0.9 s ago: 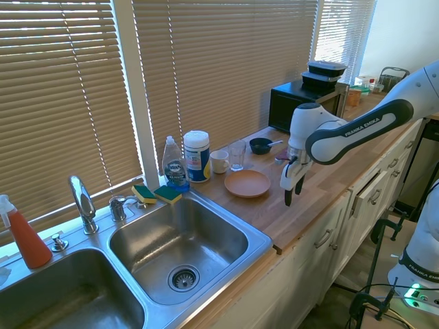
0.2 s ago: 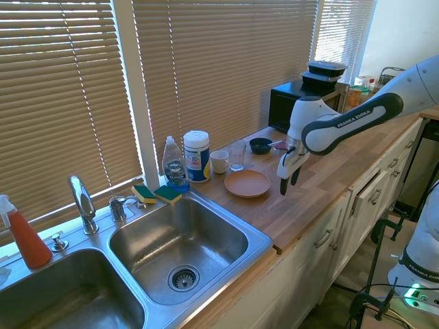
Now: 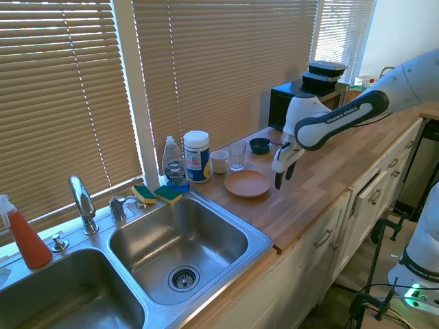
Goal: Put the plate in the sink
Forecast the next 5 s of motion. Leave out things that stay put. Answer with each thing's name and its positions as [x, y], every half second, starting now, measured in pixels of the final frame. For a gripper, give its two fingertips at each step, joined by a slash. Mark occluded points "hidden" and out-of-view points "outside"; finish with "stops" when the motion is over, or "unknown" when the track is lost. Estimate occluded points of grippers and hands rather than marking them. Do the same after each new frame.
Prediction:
orange plate: [248, 184] [248, 184] [248, 184] [248, 184] [246, 185] [243, 187] [241, 189] [241, 188] [242, 184] [239, 184] [230, 187]
gripper: [287, 182]/[278, 191] [277, 169]/[268, 176] [264, 169]/[257, 176] [260, 174]/[254, 180] [259, 177]/[253, 183] [256, 178]/[252, 183] [255, 182]/[252, 185] [253, 184]/[252, 184] [255, 181]/[255, 181] [251, 171]/[251, 171] [240, 176]/[240, 176]

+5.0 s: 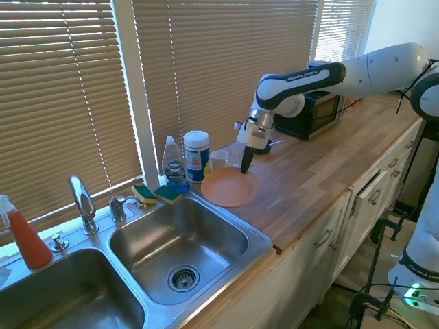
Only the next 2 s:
orange plate: [230, 187] [196, 219] [178, 239] [176, 264] [176, 274]
gripper: [240, 176]/[240, 176] [205, 201]/[205, 201] [185, 220]/[185, 220] [186, 241]/[186, 241] [186, 251]/[186, 251]

